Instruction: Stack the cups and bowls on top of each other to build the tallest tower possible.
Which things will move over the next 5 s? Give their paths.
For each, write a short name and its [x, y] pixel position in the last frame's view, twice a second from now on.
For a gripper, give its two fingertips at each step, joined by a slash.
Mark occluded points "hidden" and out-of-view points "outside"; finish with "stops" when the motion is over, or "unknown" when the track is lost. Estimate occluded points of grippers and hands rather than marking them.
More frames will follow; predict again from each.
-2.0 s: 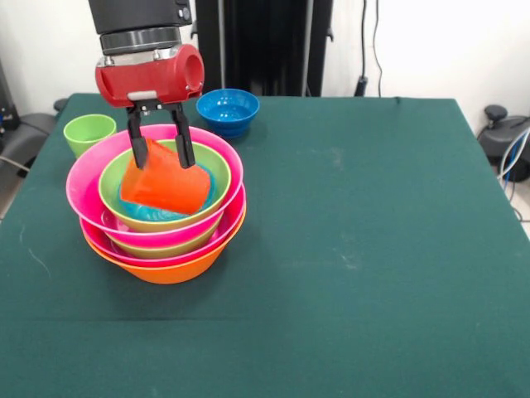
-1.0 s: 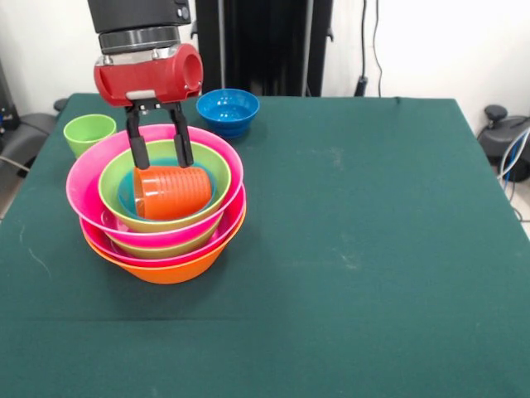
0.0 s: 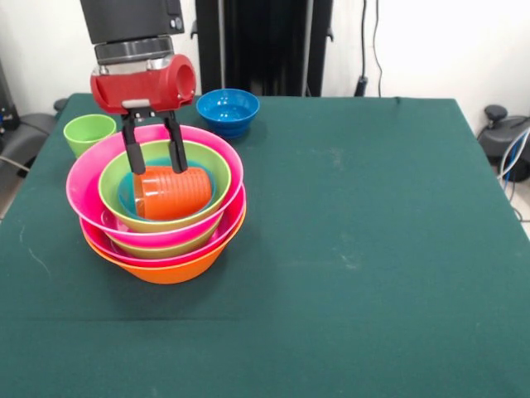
orange cup: [171, 192] [169, 192] [164, 189] [166, 190] [167, 192] [167, 192] [167, 191] [169, 190] [167, 186] [168, 186] [160, 182]
gripper: [177, 171]/[147, 172] [171, 184]/[141, 184] [161, 190]/[132, 191] [157, 189]/[129, 189] [151, 170]/[123, 170] [143, 163]/[116, 163] [161, 169]/[133, 170] [178, 177]/[151, 178] [193, 188]/[183, 189] [201, 192]/[201, 192] [189, 187]/[189, 187]

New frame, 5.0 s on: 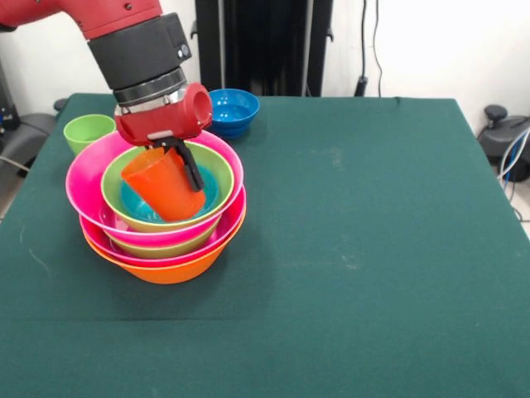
orange cup: [163, 184] [128, 165] [90, 134] [107, 117] [136, 108] [131, 117] [121, 129] [121, 133] [111, 111] [77, 37] [74, 25]
light green bowl: [167, 187] [167, 187] [167, 187] [167, 187] [167, 187] [166, 183] [162, 174] [160, 168] [165, 174] stops
gripper: [195, 189]/[195, 189] [167, 175]/[167, 175] [119, 142]/[119, 142] [137, 134]/[137, 134] [171, 126]/[171, 126] [159, 137]/[159, 137] [146, 147]/[146, 147] [149, 152]/[149, 152] [140, 131]/[140, 131] [96, 52]/[96, 52] [98, 44]/[98, 44]

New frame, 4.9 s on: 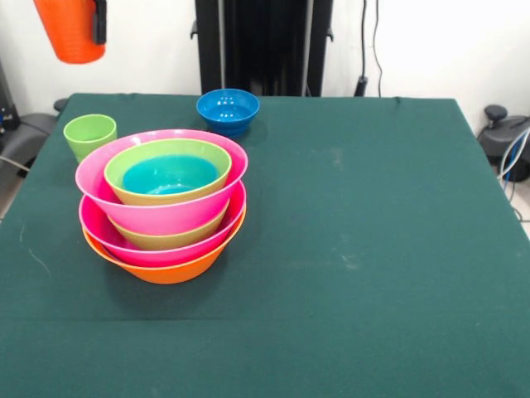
orange cup: [70, 20] [93, 43] [111, 60] [125, 93] [131, 122] [140, 144] [152, 160] [159, 169] [163, 172] [170, 172] [172, 172]
light green bowl: [168, 177] [168, 177] [168, 177] [168, 177] [168, 177] [168, 177] [168, 177] [173, 178] [178, 181] stops
gripper: [95, 41]/[95, 41] [121, 63]/[121, 63] [140, 79]/[140, 79] [152, 110]/[152, 110] [159, 137]/[159, 137] [168, 164]/[168, 164] [180, 176]/[180, 176] [191, 188]/[191, 188] [211, 194]/[185, 188] [214, 190]/[186, 184] [195, 160]/[165, 153]

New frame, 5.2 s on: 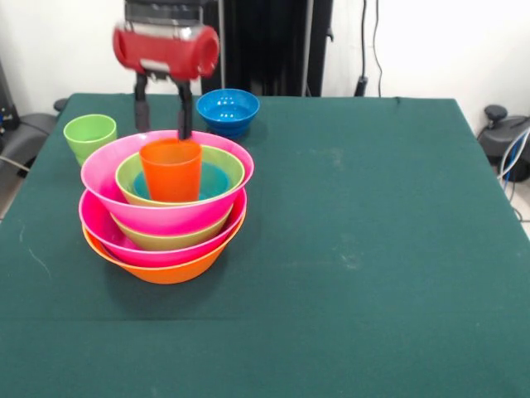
gripper: [181, 139]/[151, 132] [155, 63]/[126, 55] [172, 36]/[143, 30] [196, 41]/[168, 35] [207, 54]/[179, 49] [221, 62]/[194, 57] [237, 71]/[211, 66] [251, 84]/[225, 80] [272, 99]/[246, 96] [296, 110]/[270, 108] [284, 115]/[260, 112]

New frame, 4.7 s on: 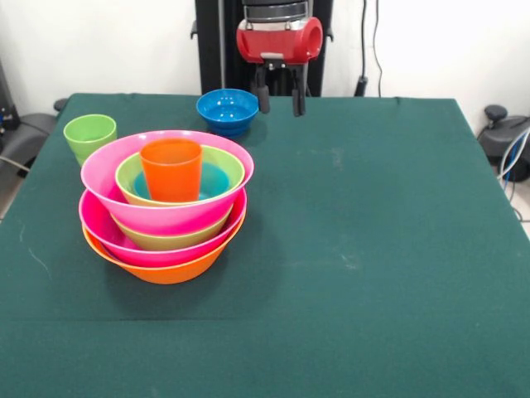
gripper: [296, 113]/[271, 110] [270, 113]/[247, 110] [234, 100]/[212, 95] [241, 96]/[219, 91] [264, 96]/[242, 92] [261, 114]/[241, 109] [262, 125]/[244, 119] [272, 130]/[254, 125] [273, 133]/[256, 128] [257, 128]/[239, 123] [245, 123]/[227, 119]

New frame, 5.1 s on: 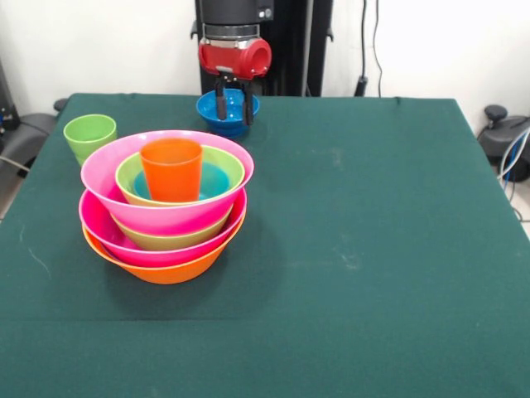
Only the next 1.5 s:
gripper: [245, 123]/[226, 118] [251, 124]/[232, 119] [261, 129]/[243, 125] [266, 135]/[248, 129]

